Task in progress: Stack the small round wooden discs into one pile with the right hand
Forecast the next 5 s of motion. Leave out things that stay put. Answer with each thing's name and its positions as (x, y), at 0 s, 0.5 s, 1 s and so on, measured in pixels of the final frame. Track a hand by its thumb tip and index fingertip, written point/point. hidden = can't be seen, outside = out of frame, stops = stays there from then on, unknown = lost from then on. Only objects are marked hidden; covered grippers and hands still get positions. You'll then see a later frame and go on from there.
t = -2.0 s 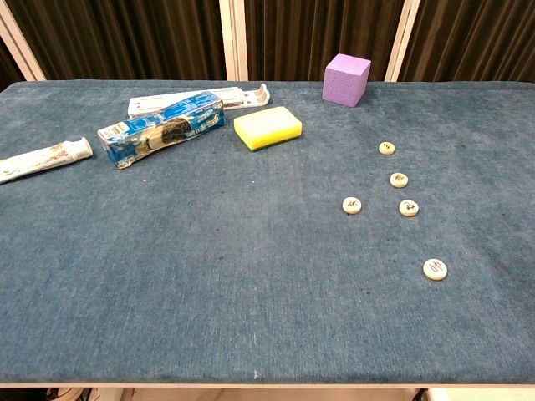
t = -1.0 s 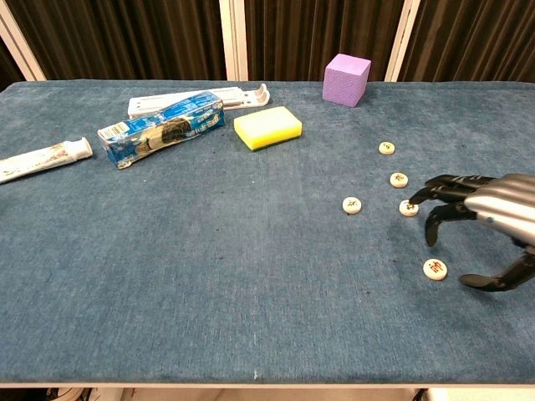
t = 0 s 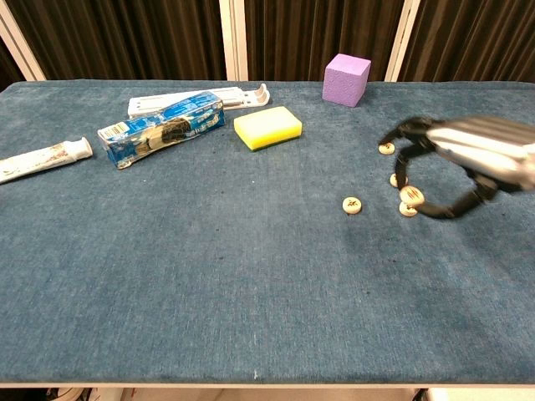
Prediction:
round wooden disc with red character: (411, 196) (369, 194) (354, 197) (352, 198) stops
round wooden disc with black character: (409, 208) (409, 208) (409, 208) (409, 208) (409, 208) (409, 208) (405, 204) (384, 186) (357, 189) (359, 192) (356, 195)
silver and black five-fingered robot hand: (416, 207)/(402, 188) (373, 203)/(361, 188) (359, 205)/(347, 192) (371, 205)/(357, 191) (408, 206)/(390, 188) (424, 215)/(407, 198) (411, 213)/(397, 197) (388, 195)/(378, 179) (360, 198)/(350, 184) (363, 199)/(351, 185) (367, 195)/(352, 180)

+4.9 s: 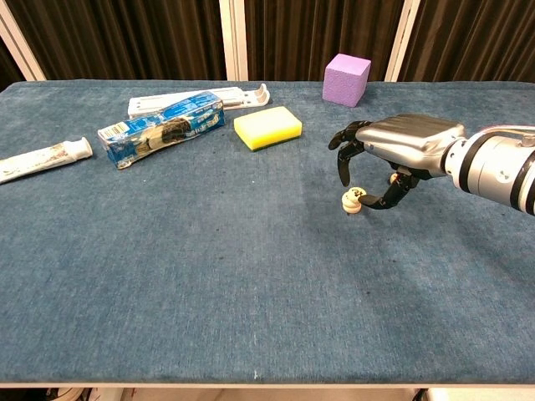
round wooden disc with red character: (399, 180) (399, 180) (399, 180) (393, 171) (379, 177) (364, 186) (360, 188) stops
silver and black five-fingered robot hand: (360, 199)/(346, 185) (395, 182)/(376, 163) (410, 185)/(394, 168) (399, 178)/(388, 163) (383, 185)/(372, 171) (369, 195)/(357, 180) (366, 194)/(352, 180) (377, 175)/(360, 157) (398, 156)/(381, 132) (397, 155)/(386, 135) (390, 155)/(384, 142)

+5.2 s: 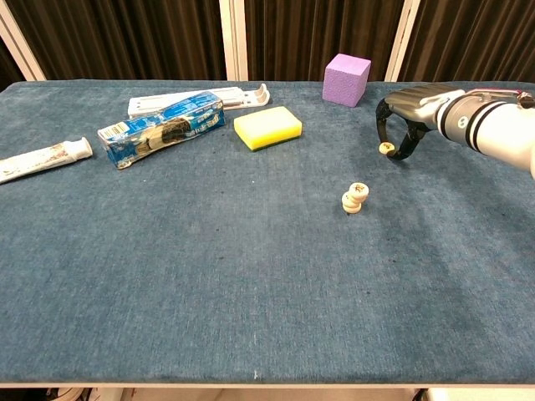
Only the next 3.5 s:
round wooden disc with black character: (386, 148) (374, 138) (370, 168) (359, 180) (361, 181) stops
silver and black five-fingered robot hand: (389, 155)/(384, 142) (378, 145)/(370, 131) (375, 175)/(363, 160) (365, 189)/(352, 174) (367, 189)/(354, 174) (371, 188)/(355, 172) (380, 180)/(355, 155) outside

